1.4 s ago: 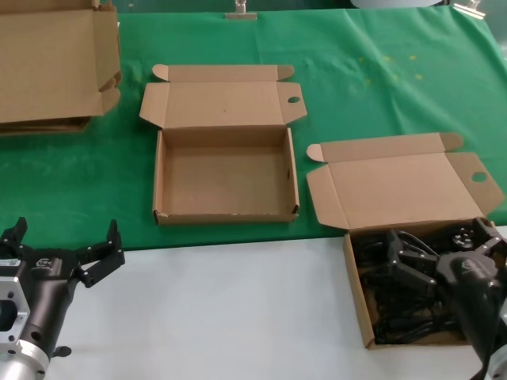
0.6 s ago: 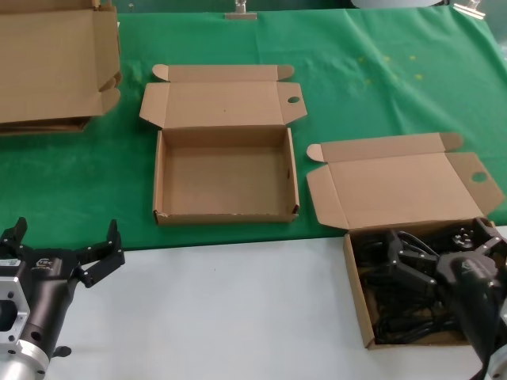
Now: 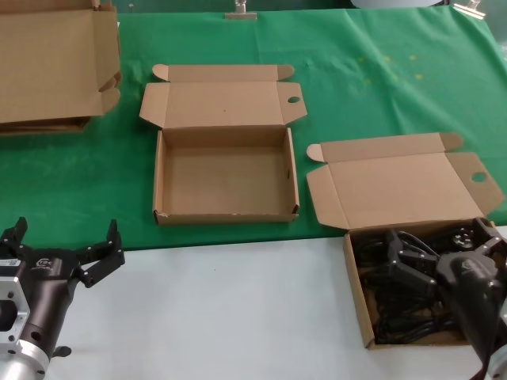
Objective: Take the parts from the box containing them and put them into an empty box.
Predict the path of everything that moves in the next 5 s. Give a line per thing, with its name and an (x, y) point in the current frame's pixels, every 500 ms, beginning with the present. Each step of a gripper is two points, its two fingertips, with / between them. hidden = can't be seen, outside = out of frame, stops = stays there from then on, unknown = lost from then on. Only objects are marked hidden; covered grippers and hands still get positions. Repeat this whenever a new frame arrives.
robot's left gripper: (37, 234)/(122, 237) (41, 232)/(120, 235) (51, 228)/(112, 231) (69, 224)/(99, 225) (79, 223)/(90, 224) stops
robot's right gripper: (399, 232)/(480, 221) (399, 232)/(480, 221) (401, 231)/(482, 221) (400, 231)/(482, 215) (405, 197)/(483, 156) (408, 224)/(461, 164) (446, 284)/(472, 215) (442, 288)/(462, 219) (447, 299)/(463, 233) (443, 295)/(454, 250) (440, 283)/(445, 264)

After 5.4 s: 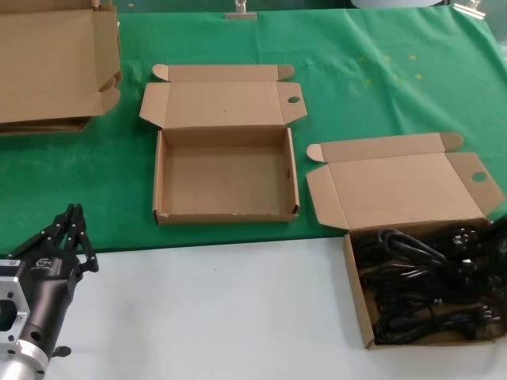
bundled black power cable: (438, 260) (412, 198) (327, 164) (253, 139) (227, 149) (220, 165) (214, 173) stops
robot's right gripper: (441, 266)/(444, 254) (416, 201)/(418, 188) (335, 140)/(336, 127) (257, 138)/(257, 125) (231, 152)/(231, 140) (224, 167)/(223, 155) (229, 171)/(228, 149) (245, 148)/(248, 105) (311, 128)/(329, 57) (382, 119)/(427, 42) (406, 134)/(463, 60)

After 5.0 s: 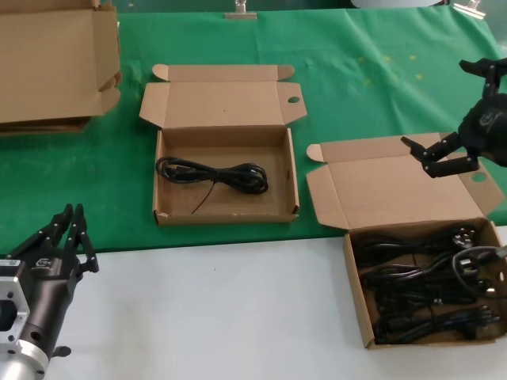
robot's left gripper: (80, 223)/(89, 224) (74, 224)/(94, 224) (57, 227)/(108, 229) (45, 230)/(117, 233) (37, 233)/(121, 237) stops
robot's right gripper: (406, 134)/(463, 60) (386, 145)/(448, 78) (372, 161)/(440, 105) (369, 179)/(444, 136) (378, 201)/(457, 174) (395, 229)/(476, 217) (398, 232)/(479, 222) stops

